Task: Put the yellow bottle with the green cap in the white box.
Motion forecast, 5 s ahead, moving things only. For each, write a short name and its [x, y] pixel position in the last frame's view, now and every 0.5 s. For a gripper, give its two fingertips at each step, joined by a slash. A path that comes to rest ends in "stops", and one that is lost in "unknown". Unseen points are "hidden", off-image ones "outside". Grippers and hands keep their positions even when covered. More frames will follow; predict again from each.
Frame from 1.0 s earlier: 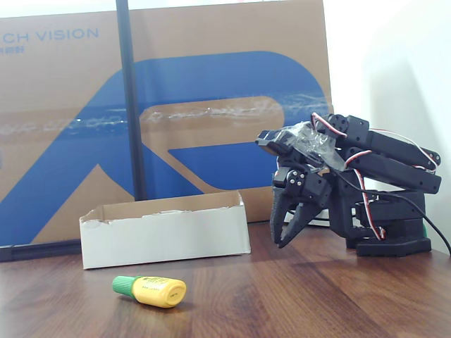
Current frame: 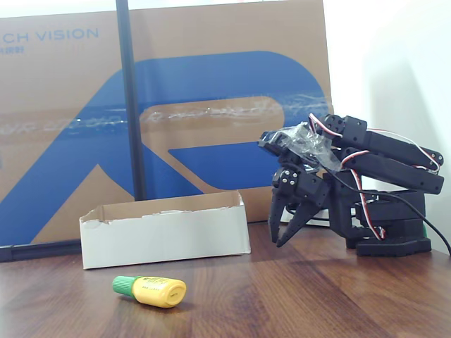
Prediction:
yellow bottle with green cap: [151, 291] [151, 291] [151, 291] [151, 291] [151, 291] [151, 291] [151, 291] [151, 291] [154, 290] [165, 288] [182, 284]
black robot gripper: [274, 242]/[278, 246] [273, 221]/[277, 225] [254, 221]/[260, 224] [224, 234]/[232, 237] [193, 248]/[204, 250] [171, 256]/[193, 257] [151, 263]/[185, 263] [153, 268]/[190, 266] [148, 276]/[189, 273] [146, 286]/[184, 280] [162, 295]/[189, 280]

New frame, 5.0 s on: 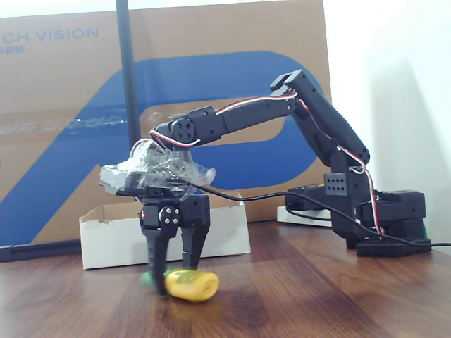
yellow bottle with green cap: [182, 284] [192, 278] [169, 218] [165, 191] [174, 187] [183, 182] hidden hidden hidden hidden hidden
black robot gripper: [162, 295]/[189, 280] [169, 291]/[192, 274] [152, 227]/[173, 227] [154, 198]/[172, 204] [169, 192]/[185, 198] [184, 186]/[197, 191] [188, 187]/[199, 190] [189, 189]/[199, 190] [206, 177]/[212, 181] [223, 172]/[226, 177] [234, 192]/[237, 197]

